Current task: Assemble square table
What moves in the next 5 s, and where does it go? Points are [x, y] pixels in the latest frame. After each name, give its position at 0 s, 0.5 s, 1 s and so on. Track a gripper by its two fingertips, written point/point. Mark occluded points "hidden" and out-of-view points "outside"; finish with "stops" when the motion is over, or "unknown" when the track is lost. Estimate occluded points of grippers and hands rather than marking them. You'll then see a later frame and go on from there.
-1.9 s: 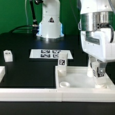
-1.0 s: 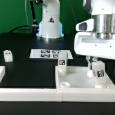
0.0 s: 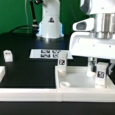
gripper: [96, 72]/[107, 73] [96, 72]/[104, 74] [98, 71]/[100, 74] [95, 70]/[112, 75] [90, 71]/[112, 74] [96, 72]/[107, 74] [96, 71]/[104, 75] [98, 71]/[99, 74] [101, 69]/[111, 75] [100, 69]/outside [94, 74]/outside

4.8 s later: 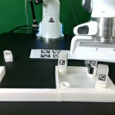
white table leg: [102, 77] [102, 77] [102, 77] [102, 77] [103, 77] [103, 77] [103, 77] [102, 77] [102, 77] [102, 77] [99, 77]
white table leg: [63, 62] [63, 62] [63, 62] [63, 62] [63, 62] [63, 62] [63, 62] [63, 62] [63, 62] [63, 61] [62, 60]
gripper: [94, 73]/outside [97, 75]/[111, 77] [97, 74]/[104, 77] [95, 73]/[97, 77] [97, 71]/[108, 77] [93, 72]/[114, 76] [94, 73]/outside [99, 73]/[108, 75] [100, 72]/[104, 76] [102, 72]/[103, 76] [101, 72]/[99, 76]

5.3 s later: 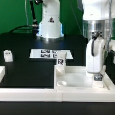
gripper: [101, 71]/[98, 78] [83, 60]/[81, 67] [82, 59]/[81, 67] [57, 54]/[58, 58] [47, 51]/[55, 55] [27, 53]/[41, 56] [9, 56]/[25, 56] [6, 57]/[23, 56] [5, 58]/[21, 56] [1, 58]/[17, 56] [5, 59]/[21, 56]

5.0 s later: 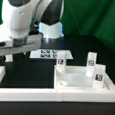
white table leg: [8, 56] [8, 56] [8, 56] [9, 56] [12, 55] [13, 55] [17, 49] [24, 42] [31, 43] [38, 43] [55, 44]
gripper: [5, 59]/[21, 56] outside/[11, 50] outside/[13, 51] [4, 58]/[18, 55] [5, 57]/[18, 56] [8, 57]/[15, 56] [16, 49]/[23, 49] [15, 43]/[23, 43] [26, 39]/[35, 40] [36, 40]/[45, 42] [45, 42]/[55, 43]

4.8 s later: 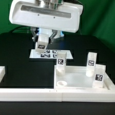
white table leg: [99, 77] [99, 77] [99, 77] [99, 77] [99, 77] [99, 77] [99, 77] [98, 77] [98, 75] [98, 73] [98, 73]
white table leg: [42, 44] [74, 44] [60, 45] [49, 54] [54, 59] [59, 63] [60, 66] [62, 70] [62, 72] [62, 73] [62, 73]
white table leg: [61, 62] [61, 62] [61, 62] [61, 62] [61, 62] [61, 62] [61, 62] [62, 62] [59, 61] [57, 61] [57, 61]
white table leg: [91, 63] [91, 63] [91, 63] [91, 63] [91, 63] [91, 63] [91, 63] [91, 63] [88, 62] [86, 61] [86, 61]
white square tabletop: [79, 78] [79, 78] [79, 78] [79, 78] [79, 78] [79, 78] [79, 78] [79, 78] [77, 78] [76, 77] [76, 77]
gripper: [37, 41]/[46, 43] [69, 39]/[79, 40] [60, 40]/[70, 41] [39, 45]/[49, 45] [53, 56]/[63, 56] [54, 57]/[63, 57] [60, 57]/[70, 57] [58, 65]/[67, 65] [58, 68]/[67, 69] [56, 68]/[72, 69] [53, 68]/[75, 69]

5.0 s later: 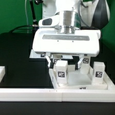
white table leg: [98, 73] [98, 73] [98, 73] [99, 73] [99, 73] [101, 76] [102, 77] stops
white table leg: [62, 73] [62, 73] [62, 73] [62, 73] [62, 73] [65, 73] [66, 73] [66, 73] [67, 73] stops
white table leg: [57, 61] [57, 61] [57, 61] [57, 61] [57, 61] [61, 62] [63, 62] stops
white table leg: [86, 61] [86, 61] [86, 61] [86, 61] [86, 61] [91, 62] [93, 63] stops
white square tabletop: [76, 77] [76, 77] [76, 77] [76, 77] [76, 77] [80, 78] [81, 79] stops
gripper: [53, 68]/[75, 69] [55, 67]/[77, 67] [55, 70]/[77, 69] [55, 70]/[74, 70] [59, 70]/[68, 71] [65, 69]/[69, 72] [69, 70]/[70, 73] [63, 68]/[78, 72] [60, 68]/[81, 70] [64, 69]/[73, 70] [64, 69]/[68, 72]

